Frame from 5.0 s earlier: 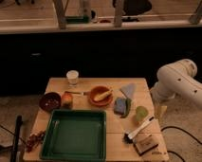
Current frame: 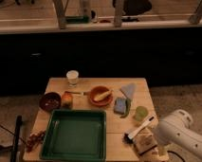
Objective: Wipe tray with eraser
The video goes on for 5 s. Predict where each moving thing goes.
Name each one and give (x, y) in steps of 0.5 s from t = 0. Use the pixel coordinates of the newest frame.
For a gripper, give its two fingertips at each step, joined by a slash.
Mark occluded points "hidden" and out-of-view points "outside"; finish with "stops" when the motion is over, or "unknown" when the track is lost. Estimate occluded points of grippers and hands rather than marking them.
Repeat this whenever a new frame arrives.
wooden block eraser: (146, 145) (146, 145) (146, 145) (146, 145) (146, 145) (146, 145) (145, 144) (142, 142) (138, 141) (135, 139) (131, 138)
robot's right gripper: (163, 154)/(150, 129) (163, 156)/(150, 130) (163, 156)/(151, 131) (160, 157)/(148, 132) (158, 158)/(144, 133) (153, 151)/(146, 139) (150, 145)/(149, 144) (149, 141)/(148, 140) (145, 139)/(144, 137) (138, 137)/(137, 135) (135, 134)/(133, 133)

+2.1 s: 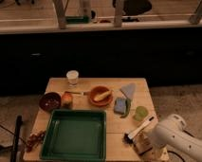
wooden block eraser: (146, 145) (146, 145) (145, 143) (141, 142) (138, 140) (134, 139) (130, 138) (126, 137) (121, 137) (116, 137) (112, 137)
robot's right gripper: (157, 157)/(144, 134) (152, 149)/(146, 140) (149, 144)/(148, 142) (148, 141)/(147, 139) (143, 138)/(142, 136) (138, 136)/(137, 135) (134, 134)/(133, 133) (130, 132)/(129, 131) (126, 131)/(125, 130) (121, 131)/(120, 130) (118, 131)/(117, 130)

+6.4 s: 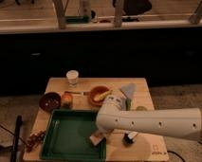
wooden block eraser: (99, 136) (93, 136) (87, 136) (81, 136) (82, 132) (81, 129) (75, 132) (66, 139) (73, 142) (79, 137) (77, 130)
robot's right gripper: (102, 133)/(101, 132) (95, 134)/(94, 133) (88, 133)/(87, 132) (84, 131)/(83, 130) (83, 128)/(82, 127) (85, 126)/(84, 125) (77, 127)/(76, 126) (65, 137)/(64, 136) (75, 139)/(73, 139) (82, 131)/(81, 130) (79, 125)/(78, 124)

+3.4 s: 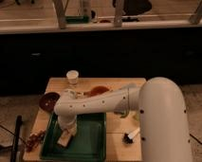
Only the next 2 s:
wooden block eraser: (66, 137) (70, 143) (79, 139) (79, 129) (69, 135)
robot's right gripper: (67, 133)/(66, 133) (71, 139)/(70, 139) (81, 135)/(80, 134) (80, 125)/(79, 124) (69, 130)/(67, 130)

